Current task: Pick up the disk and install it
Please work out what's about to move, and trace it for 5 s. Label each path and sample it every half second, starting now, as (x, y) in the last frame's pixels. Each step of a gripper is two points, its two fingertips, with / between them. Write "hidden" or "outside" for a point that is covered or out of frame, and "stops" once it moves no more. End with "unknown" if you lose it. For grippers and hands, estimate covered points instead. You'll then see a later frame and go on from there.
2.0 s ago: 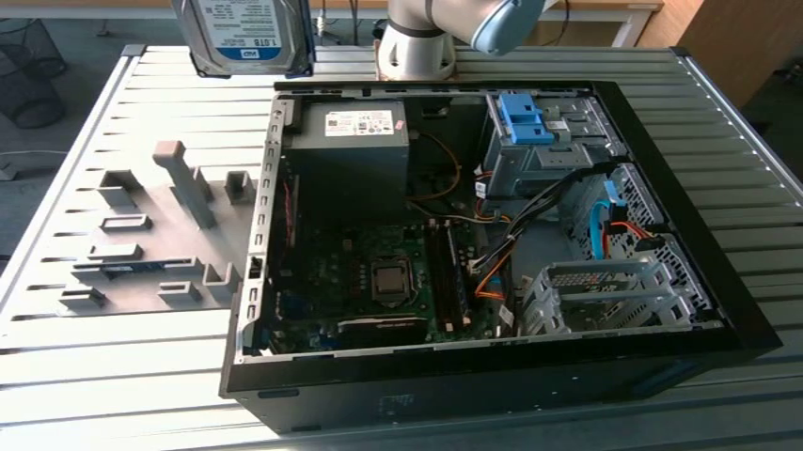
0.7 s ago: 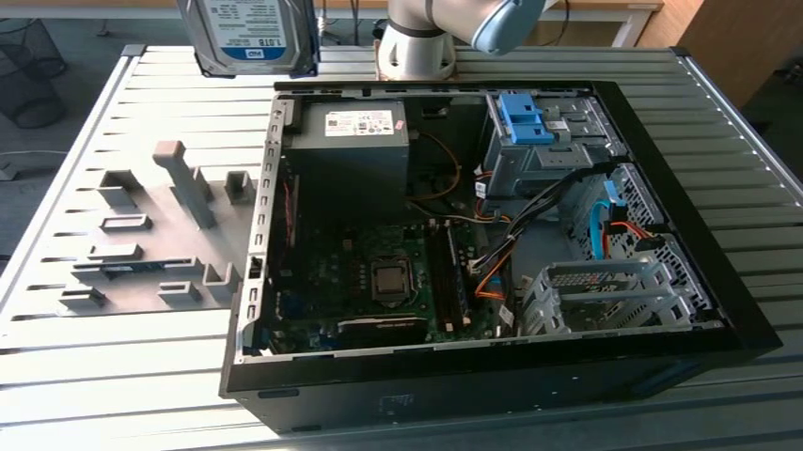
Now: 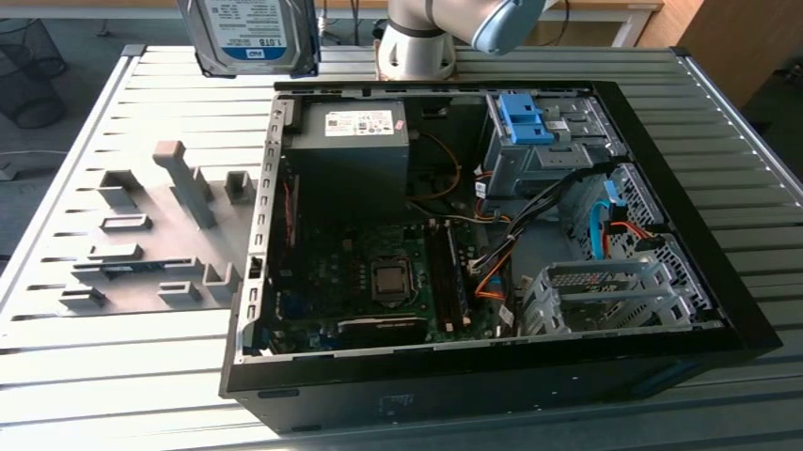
hard disk in blue caddy: (248, 13) (251, 13) (262, 13) (277, 13) (286, 13) (291, 13) (290, 18) (289, 21) (293, 25) (312, 26) (333, 27)

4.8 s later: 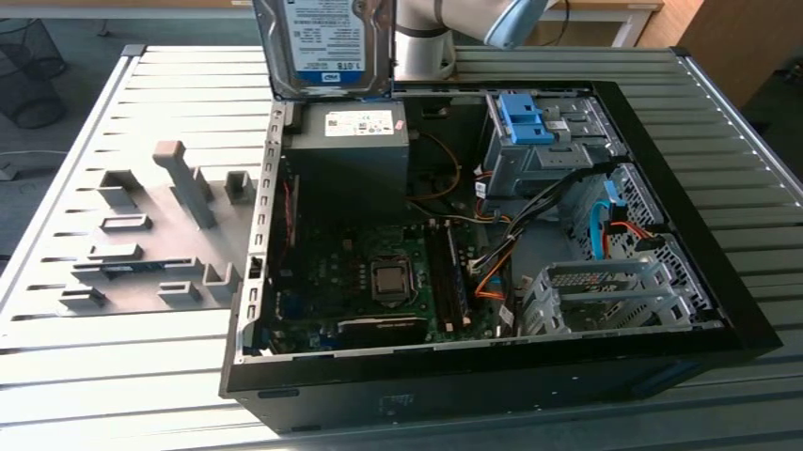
hard disk in blue caddy: (325, 26) (345, 27) (358, 29) (359, 32) (359, 36) (364, 40) (386, 43) (408, 47) (430, 50) (444, 53) (445, 55)
gripper: outside outside outside outside outside outside outside/(322, 2) outside/(356, 6) outside/(390, 12) (399, 3)/(402, 21) (399, 3)/(402, 22)

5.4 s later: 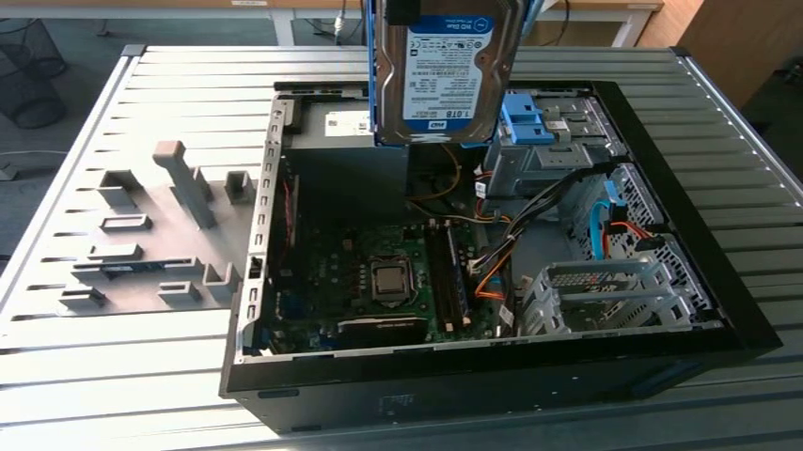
hard disk in blue caddy: (447, 56) (448, 59) (449, 62) (450, 66) (453, 71) (455, 77) (457, 81) (459, 85) (459, 86) (461, 94) (468, 107)
gripper: (399, 4)/(402, 22) (399, 4)/(402, 22) (400, 6)/(403, 25) (401, 15)/(404, 35) (403, 22)/(406, 43) (404, 28)/(407, 50) (405, 35)/(408, 57) (405, 38)/(409, 60) (405, 38)/(409, 61) (406, 42)/(410, 65) (409, 59)/(412, 84)

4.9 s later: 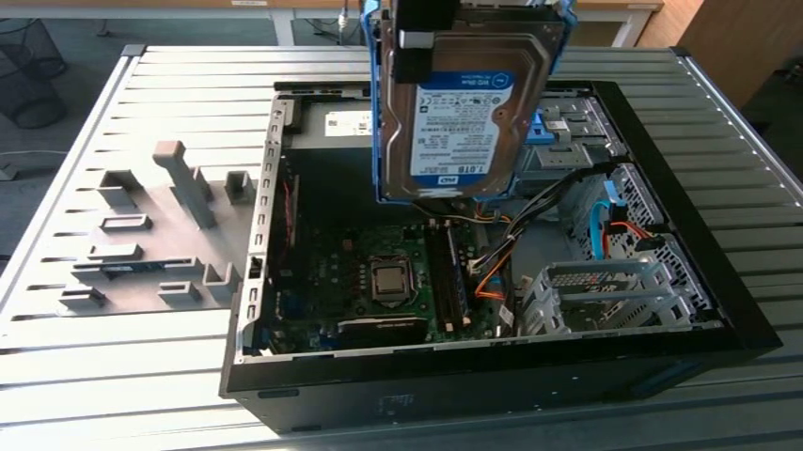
hard disk in blue caddy: (464, 104) (484, 117) (509, 127) (526, 135) (538, 148) (547, 164) (565, 172) (569, 174) (570, 175) (571, 176) (574, 188)
gripper: (408, 55)/(412, 80) (420, 71)/(425, 97) (455, 76)/(462, 103) (476, 84)/(485, 110) (482, 100)/(491, 128) (492, 116)/(501, 146) (511, 126)/(521, 156) (513, 127)/(524, 157) (514, 127)/(525, 157) (514, 128)/(525, 158) (518, 139)/(529, 171)

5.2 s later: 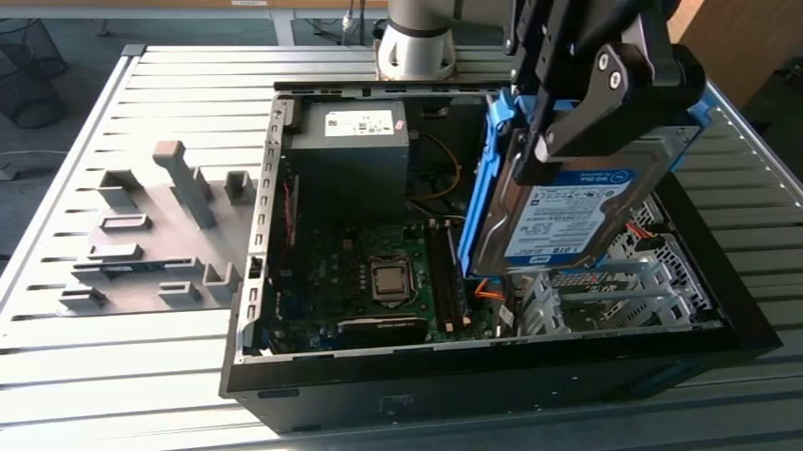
hard disk in blue caddy: (576, 193) (589, 198) (606, 202) (624, 205) (639, 205) (654, 204) (667, 204) (672, 208) stops
gripper: (519, 144)/(531, 176) (529, 151)/(542, 184) (549, 155)/(563, 188) (568, 160)/(583, 193) (590, 154)/(606, 187) (603, 156)/(619, 189) (624, 161)/(641, 193) (628, 167)/(645, 199) stops

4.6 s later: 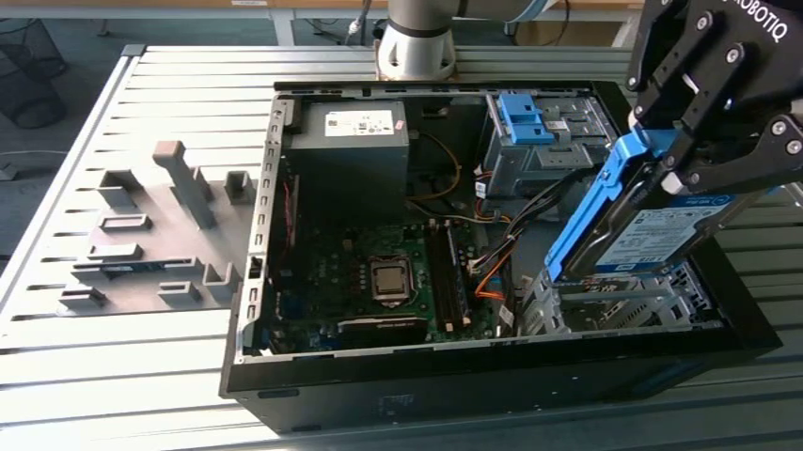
hard disk in blue caddy: (673, 209) (676, 213) (675, 214) (670, 214) (668, 217) (665, 220) (662, 223) (660, 225) (656, 230) (654, 231) (638, 250)
gripper: (628, 167)/(644, 199) (634, 172)/(651, 203) (636, 175)/(652, 206) (631, 174)/(646, 205) (630, 177)/(644, 208) (627, 181)/(641, 212) (625, 185)/(638, 215) (623, 188)/(636, 218) (620, 193)/(633, 223) stops

